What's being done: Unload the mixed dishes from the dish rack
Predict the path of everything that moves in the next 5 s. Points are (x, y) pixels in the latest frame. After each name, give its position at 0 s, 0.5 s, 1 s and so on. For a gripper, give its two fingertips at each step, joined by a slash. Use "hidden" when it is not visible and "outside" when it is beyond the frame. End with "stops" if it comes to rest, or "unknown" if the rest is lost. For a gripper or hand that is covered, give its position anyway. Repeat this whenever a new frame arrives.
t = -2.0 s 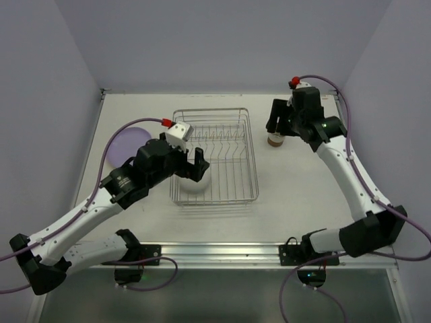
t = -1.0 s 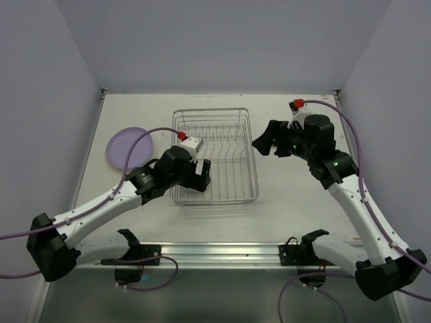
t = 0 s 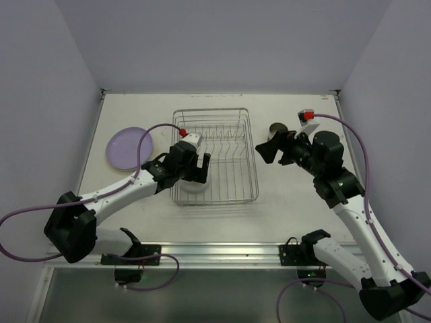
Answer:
white bowl: (195, 179) (204, 182) (205, 183) (205, 183) (205, 183) (205, 183) (206, 183) (208, 179) (210, 175) stops
robot's left gripper: (184, 168)/(206, 174) (196, 170)/(217, 176) (191, 160)/(212, 164) (181, 157)/(203, 159) (182, 162)/(202, 165) (185, 167)/(204, 170) (187, 173)/(205, 175) (190, 176)/(208, 177) (191, 177)/(209, 179) stops
robot's right gripper: (258, 146)/(276, 143) (256, 145)/(274, 143) (248, 151)/(266, 149) (229, 165)/(243, 160) (215, 176)/(231, 171) (211, 176)/(227, 174) (212, 172)/(220, 172) (217, 168)/(221, 168) (220, 167)/(223, 167) (222, 167)/(224, 167) (224, 165)/(225, 165)

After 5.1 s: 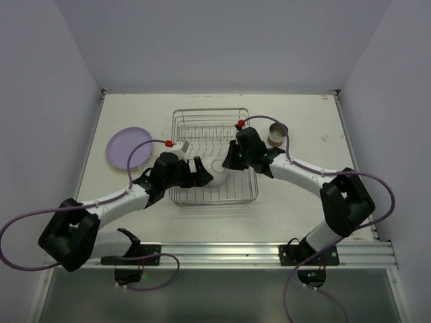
white bowl: (212, 172) (223, 167) (222, 171) (221, 173) stops
robot's left gripper: (194, 177)/(212, 177) (199, 176)/(214, 175) (202, 169)/(214, 168) (207, 163)/(218, 164) (206, 164)/(219, 165) (205, 165)/(219, 166) (200, 169)/(217, 170) (201, 165)/(219, 168) (203, 167)/(219, 170) (203, 172)/(217, 175) (206, 174)/(215, 176)
robot's right gripper: (224, 165)/(225, 165) (231, 165)/(232, 165) (236, 169)/(237, 169) (234, 169)/(238, 169) (240, 172)/(244, 172) (240, 172)/(245, 172) (240, 169)/(247, 169) (248, 162)/(256, 162) (263, 161)/(275, 160) (268, 168)/(279, 167) (268, 168)/(282, 167)

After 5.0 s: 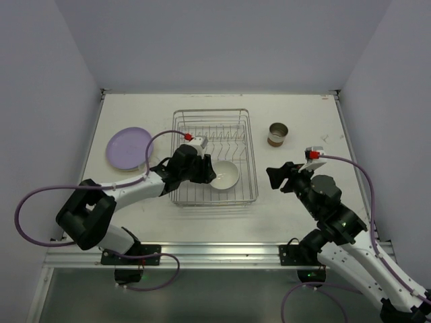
white bowl: (224, 175) (222, 180) (224, 174) (231, 160) (247, 152) (263, 150) (279, 158) (281, 164) (281, 167) stops
robot's left gripper: (206, 174)/(215, 175) (210, 176)/(211, 176) (211, 171)/(211, 171) (216, 154)/(216, 154) (235, 147)/(235, 147) (251, 142)/(252, 142) (267, 151)/(267, 151) (269, 158)/(269, 158) (269, 159)/(270, 159) (270, 159)/(272, 160) (271, 160)/(274, 162)
robot's right gripper: (268, 168)/(281, 167) (267, 168)/(281, 167) (267, 168)/(281, 167) (271, 167)/(288, 166) (281, 165)/(303, 168) (301, 164)/(319, 175) (312, 167)/(327, 180) (311, 168)/(327, 180) stops

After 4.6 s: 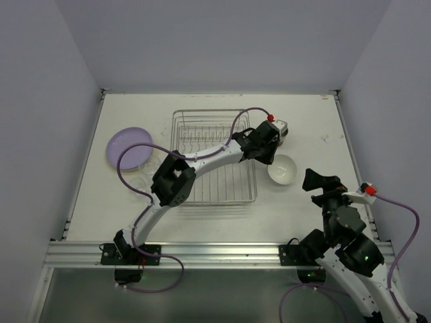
robot's left gripper: (271, 160)/(273, 161) (271, 161)/(275, 163) (270, 161)/(277, 164) (268, 158)/(276, 162) (266, 137)/(277, 144) (244, 126)/(264, 139) (211, 139)/(233, 153) (176, 166)/(199, 176) (168, 174)/(190, 182) stops
robot's right gripper: (309, 168)/(325, 181) (309, 169)/(325, 181) (309, 169)/(325, 181) (309, 169)/(325, 181) (309, 169)/(325, 181) (305, 168)/(321, 180) (292, 170)/(310, 176) (274, 176)/(293, 176) (268, 178)/(286, 176) stops

